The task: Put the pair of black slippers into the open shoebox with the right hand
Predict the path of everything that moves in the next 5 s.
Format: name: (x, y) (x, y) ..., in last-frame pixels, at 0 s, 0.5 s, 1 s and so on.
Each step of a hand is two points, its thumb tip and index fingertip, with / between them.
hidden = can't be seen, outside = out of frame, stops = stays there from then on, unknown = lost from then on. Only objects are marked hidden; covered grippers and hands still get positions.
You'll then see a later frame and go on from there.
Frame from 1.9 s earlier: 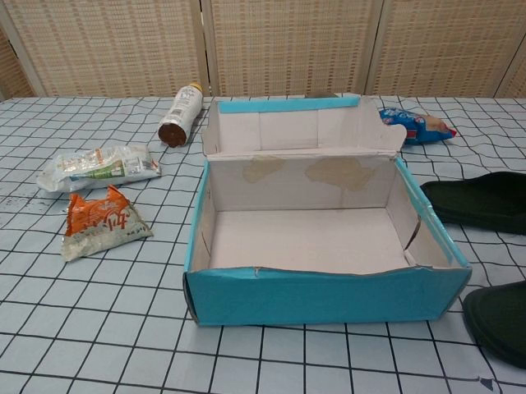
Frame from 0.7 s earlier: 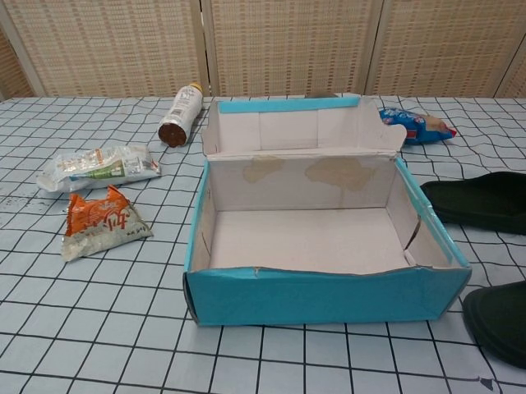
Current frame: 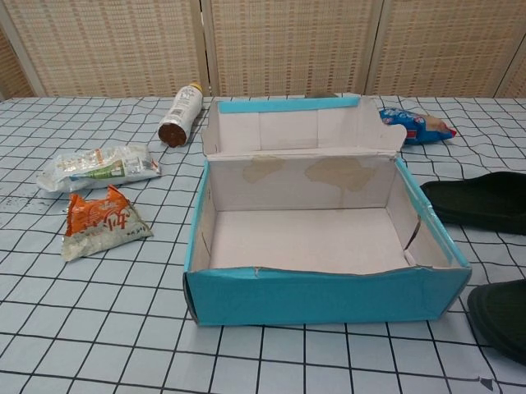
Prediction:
black slipper: (505, 318) (503, 291) hidden hidden (319, 158) (315, 202) (350, 239) (351, 240) (347, 248) stops
turquoise shoebox: (316, 220) (316, 220) (316, 220) (316, 220) (316, 220) (324, 222) (351, 226) (349, 223) (345, 224) stops
right robot hand: outside outside outside outside (380, 187)/(341, 113) (365, 223)/(328, 157) (389, 255)/(350, 197) (383, 253)/(345, 199) (426, 205)/(377, 121) (524, 181)/(483, 89) outside

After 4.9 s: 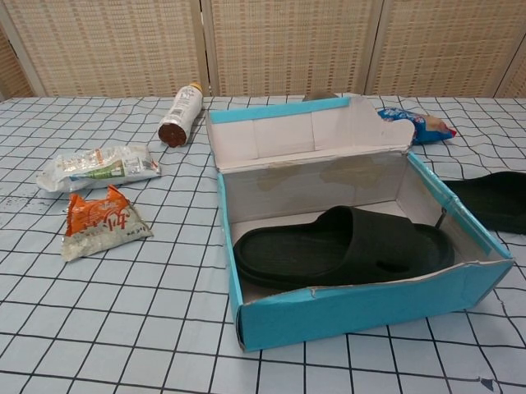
black slipper: (347, 250) (347, 250) (347, 250) (347, 250) (347, 250) (347, 251) (358, 259) (372, 265) (376, 264) (356, 267) (354, 267)
black slipper: (487, 203) (495, 209) (491, 152) (459, 79) (368, 109) (323, 162) (334, 187) (354, 201) (360, 198) (338, 185) (335, 184)
turquoise shoebox: (344, 225) (344, 225) (344, 225) (344, 225) (344, 225) (344, 226) (353, 226) (365, 225) (371, 222) (346, 229) (344, 228)
right robot hand: outside outside outside outside (415, 149)/(372, 89) (378, 191)/(341, 134) (386, 217)/(348, 164) (407, 233)/(365, 182) (414, 229)/(372, 173) (400, 219)/(360, 138) (403, 212)/(359, 136)

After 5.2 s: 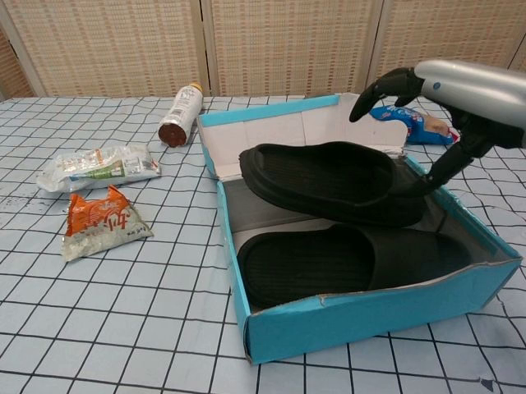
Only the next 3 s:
black slipper: (354, 267) (354, 267) (352, 264) (377, 264) (390, 264) stops
black slipper: (335, 184) (335, 184) (330, 198) (357, 206) (369, 207) stops
turquoise shoebox: (344, 228) (344, 228) (348, 226) (372, 223) (381, 223) stops
right robot hand: (390, 193)/(352, 121) (345, 164)/(335, 162) (325, 216)/(316, 215) (343, 235)/(332, 231) (354, 224)/(340, 220) (370, 182)/(348, 177) outside

